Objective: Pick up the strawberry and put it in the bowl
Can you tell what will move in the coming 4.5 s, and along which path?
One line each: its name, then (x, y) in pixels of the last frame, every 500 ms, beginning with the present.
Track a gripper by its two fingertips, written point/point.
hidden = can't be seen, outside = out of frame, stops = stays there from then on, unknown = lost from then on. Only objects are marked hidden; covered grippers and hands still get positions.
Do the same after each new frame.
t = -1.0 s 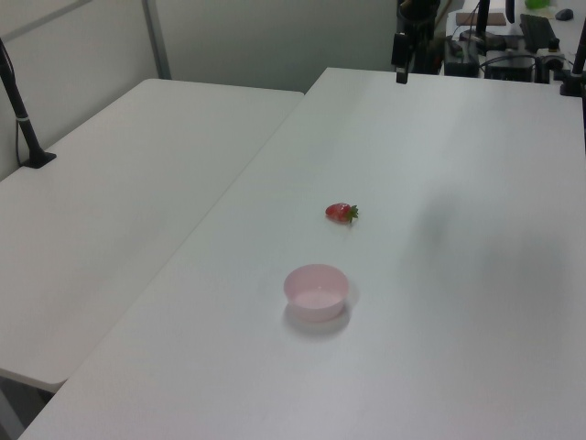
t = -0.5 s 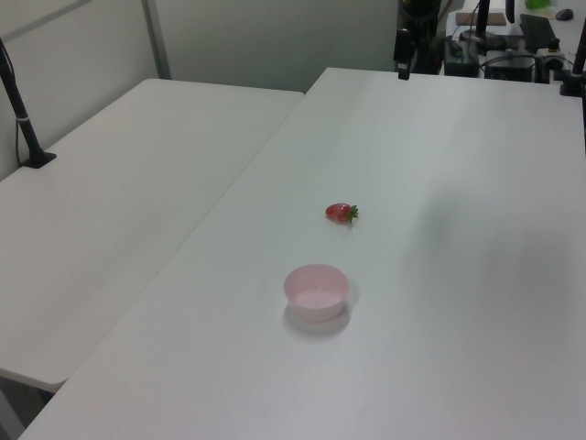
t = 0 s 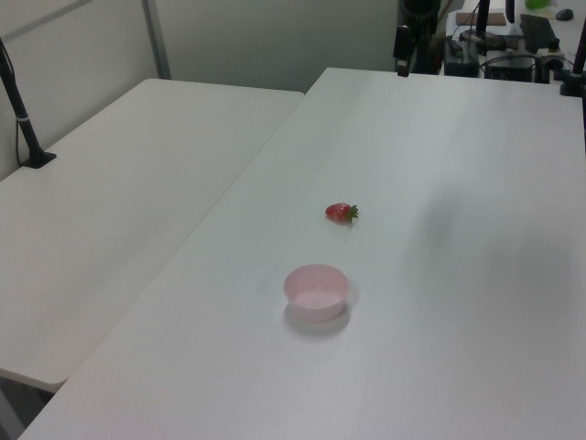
red strawberry: (342, 213) (342, 213) (342, 213) (340, 214) (338, 216) (335, 211) (325, 185) (318, 217) (314, 275) (309, 295)
gripper: (419, 60)/(402, 77) (376, 110)/(359, 129) (348, 189)/(325, 208) (344, 205)/(325, 224) (339, 213)/(331, 224) (338, 212)/(330, 222) (328, 174)/(321, 183) (319, 214)/(312, 225) (312, 266)/(304, 279) (315, 232)/(294, 259)

